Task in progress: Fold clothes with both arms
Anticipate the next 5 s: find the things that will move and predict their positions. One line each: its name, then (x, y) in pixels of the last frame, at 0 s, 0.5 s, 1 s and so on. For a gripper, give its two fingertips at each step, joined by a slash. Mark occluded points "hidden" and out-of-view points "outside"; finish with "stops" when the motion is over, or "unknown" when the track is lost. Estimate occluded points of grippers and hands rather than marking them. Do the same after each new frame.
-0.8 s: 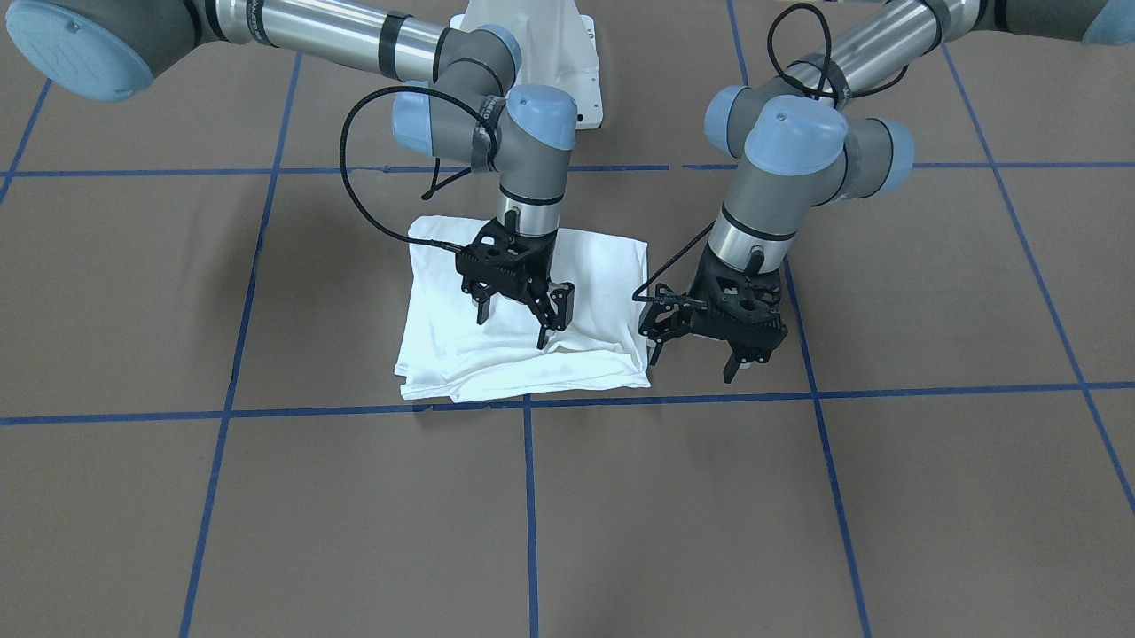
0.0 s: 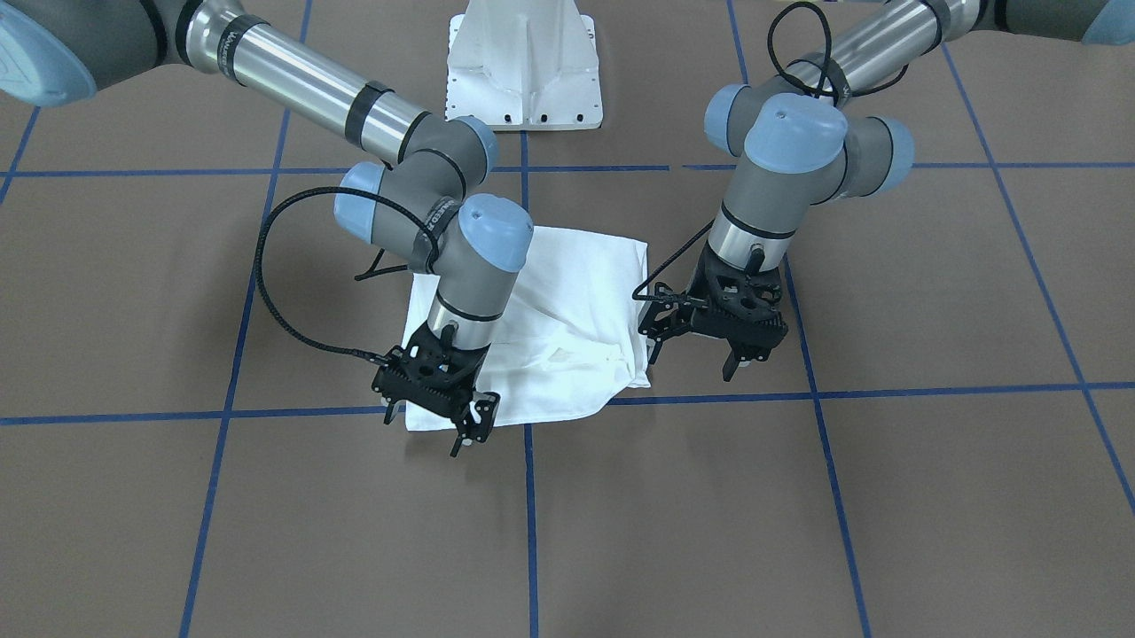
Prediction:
robot's left gripper: (723, 376)/(655, 360) (689, 356)/(624, 342) (658, 337)/(597, 325) (656, 364)/(595, 358) (712, 457)/(647, 465) (738, 459)/(666, 456) (759, 426)/(687, 415) stops
robot's right gripper: (452, 451)/(392, 422) (437, 470)/(371, 441) (445, 462)/(378, 436) (442, 461)/(376, 436) (438, 461)/(372, 435) (464, 446)/(400, 425) (490, 414)/(432, 396) (484, 379)/(437, 363) (482, 366)/(441, 352) (467, 370)/(445, 362) (421, 385)/(421, 384)

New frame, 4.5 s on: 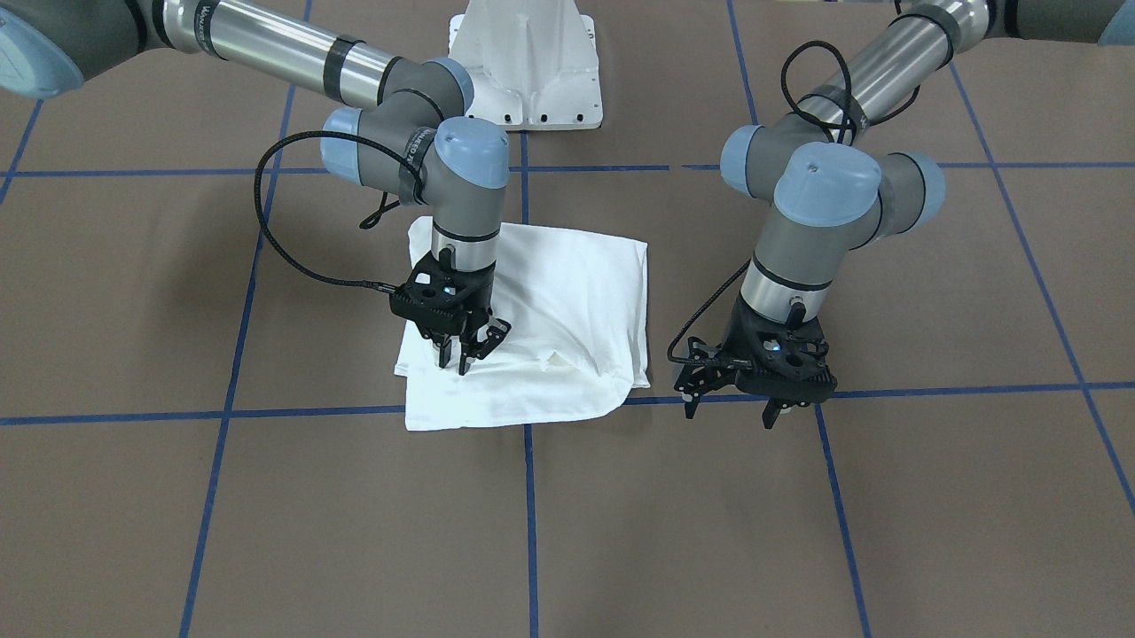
white folded garment: (525, 326) (517, 330) (509, 334) stops
robot's left gripper: (764, 423)/(692, 413) (763, 422)/(691, 412) (762, 421)/(691, 411) (764, 401)/(693, 388) (814, 339)/(740, 319) (1011, 275)/(926, 248) outside/(1115, 204) outside outside outside outside
robot's right gripper: (465, 371)/(444, 364) (420, 385)/(420, 385) (409, 388)/(408, 388) (408, 399)/(387, 391) (355, 369)/(279, 358) (147, 317)/(56, 320) outside outside outside stops

